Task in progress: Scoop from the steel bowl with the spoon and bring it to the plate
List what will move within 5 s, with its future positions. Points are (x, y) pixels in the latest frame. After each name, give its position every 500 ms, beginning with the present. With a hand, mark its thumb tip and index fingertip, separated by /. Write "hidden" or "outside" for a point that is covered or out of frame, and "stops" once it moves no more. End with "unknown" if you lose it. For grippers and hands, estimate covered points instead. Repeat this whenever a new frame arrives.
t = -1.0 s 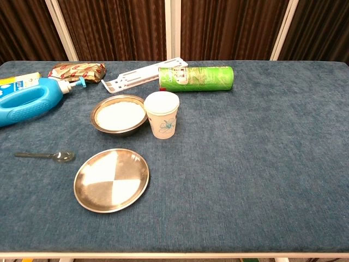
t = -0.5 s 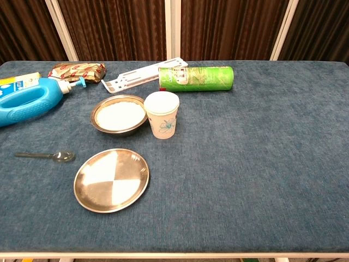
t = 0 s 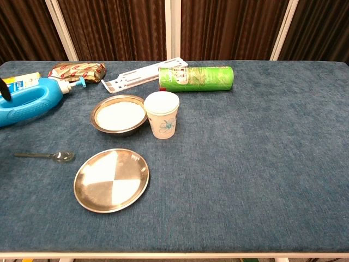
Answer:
clear plastic spoon: (45, 157) (45, 157) (45, 157) (44, 157) (35, 138) (55, 98) (82, 91) (91, 98) (100, 107) (106, 112) (101, 110)
five-fingered robot hand: (0, 117)/(9, 99) (27, 161)/(38, 145) (32, 158)/(37, 151) (31, 158)/(35, 152) (21, 137)/(26, 132) (39, 95)/(44, 89) (66, 84)/(71, 78) (75, 90)/(80, 85) (85, 99)/(90, 94) (92, 106)/(98, 102) (86, 105)/(90, 100)

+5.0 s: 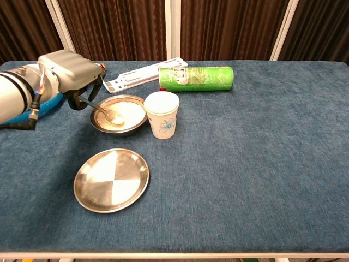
clear plastic spoon: (101, 110) (89, 100) (111, 80) (139, 74) (146, 80) (148, 83) (130, 83) (91, 105) (87, 166) (93, 176) (93, 176)
five-fingered robot hand: (86, 105)/(90, 100) (73, 99)/(77, 93) (94, 77)/(98, 72) (122, 67)/(126, 61) (132, 69)/(137, 64) (138, 73)/(144, 68) (116, 74)/(121, 69) (74, 103)/(79, 96) (72, 161)/(80, 151) (77, 169)/(99, 144) outside

